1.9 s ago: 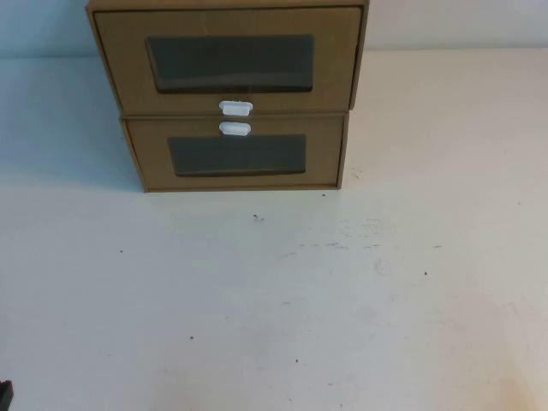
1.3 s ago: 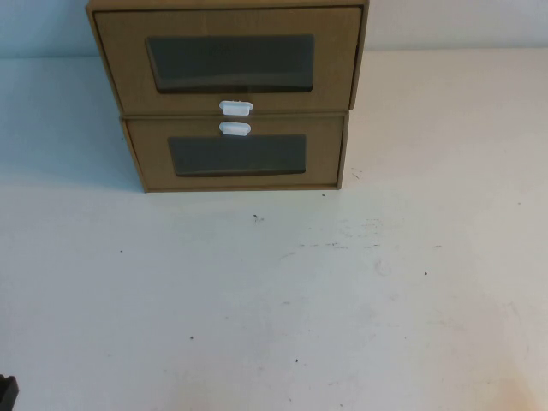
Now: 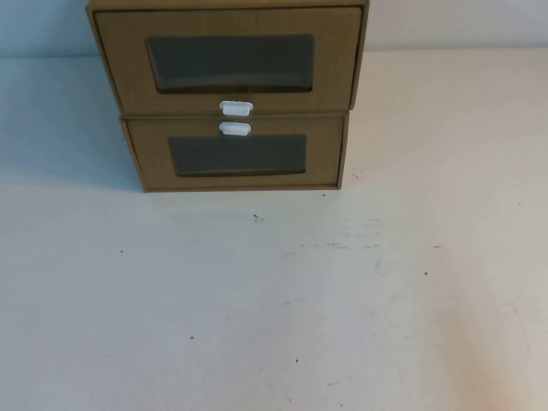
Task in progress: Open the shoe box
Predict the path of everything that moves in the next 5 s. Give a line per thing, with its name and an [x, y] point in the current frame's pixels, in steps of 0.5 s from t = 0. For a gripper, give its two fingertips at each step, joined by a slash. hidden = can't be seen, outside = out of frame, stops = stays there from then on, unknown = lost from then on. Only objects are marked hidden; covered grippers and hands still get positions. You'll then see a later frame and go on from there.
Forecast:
brown cardboard shoe box drawer with window and white handle: [230, 62] [230, 62] [230, 62] [230, 62] [230, 62] [232, 67] [232, 65] [234, 74] stops
right gripper: outside outside outside outside [454, 34]/[444, 46] [324, 115]/[313, 135] [240, 133]/[235, 149] [241, 114]/[237, 139] [241, 120]/[238, 140] [241, 106]/[238, 127] [240, 104]/[238, 121]

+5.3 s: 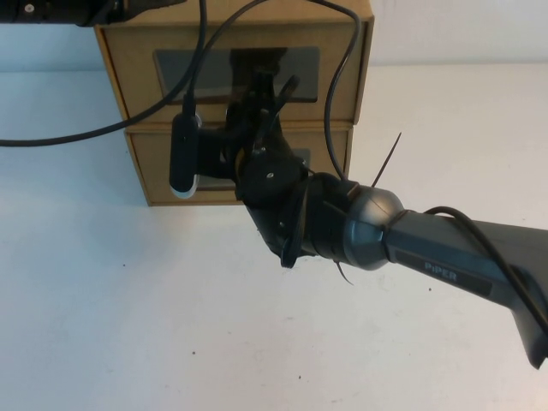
brown cardboard shoe box drawer with window and white handle: [235, 74] [235, 74] [235, 74] [237, 74] [235, 88] [231, 106] [232, 127] [230, 127] stops
left gripper: [186, 2]/[181, 0] [196, 3]/[192, 0] [216, 4]/[212, 0] [229, 2]/[225, 0] outside outside outside outside outside outside outside
right gripper: [239, 103]/[237, 118] [241, 106]/[239, 118] [241, 106]/[239, 118] [243, 110]/[241, 121] [240, 146]/[238, 158] [237, 192]/[235, 203] [239, 235]/[237, 247] [228, 234]/[225, 255] [184, 246]/[179, 279] [243, 220]/[236, 243] [416, 128]/[409, 143]

